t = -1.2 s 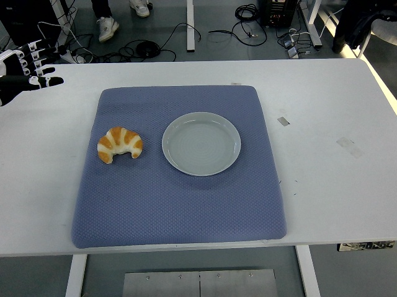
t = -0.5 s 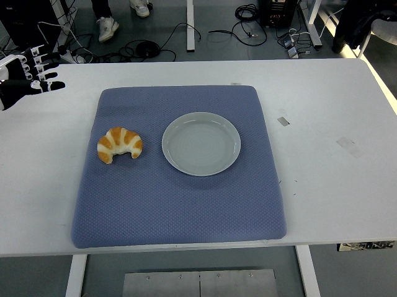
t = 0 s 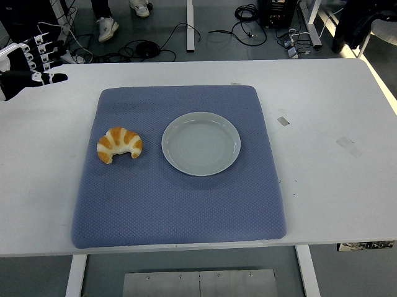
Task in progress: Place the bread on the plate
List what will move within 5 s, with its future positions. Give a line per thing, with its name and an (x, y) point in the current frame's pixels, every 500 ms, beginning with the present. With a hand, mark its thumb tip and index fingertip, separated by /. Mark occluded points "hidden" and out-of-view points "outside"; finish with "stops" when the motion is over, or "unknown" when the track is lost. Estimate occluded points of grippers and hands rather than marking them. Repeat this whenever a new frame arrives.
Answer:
croissant bread: (120, 144) (120, 144) (120, 144) (120, 144) (120, 144) (120, 144) (120, 144) (120, 144) (120, 146) (119, 146) (124, 131)
black and white robot hand: (67, 77)/(55, 33) (95, 106)/(94, 55) (109, 124)/(115, 72) (107, 139)/(122, 88) (105, 148)/(123, 99) (110, 155)/(126, 107) (113, 155)/(130, 110) (117, 157)/(135, 114) (119, 155)/(135, 125) (120, 149)/(132, 131) (126, 132)/(137, 116)

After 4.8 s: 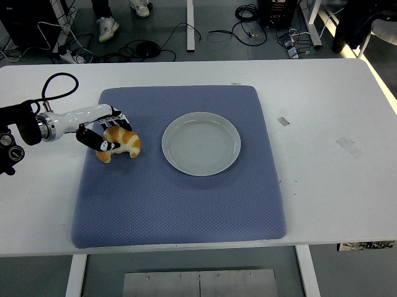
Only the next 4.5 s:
croissant bread: (118, 144) (131, 116) (173, 117) (187, 124) (191, 130) (200, 140) (204, 142) stops
black and white robot hand: (120, 145)/(131, 130) (133, 118)/(143, 102) (175, 118)/(185, 103) (189, 126)/(200, 112) (193, 132)/(204, 117) (200, 141)/(215, 119) (185, 128)/(199, 82) (134, 89)/(137, 36) (105, 91)/(106, 38) (95, 95)/(94, 44)

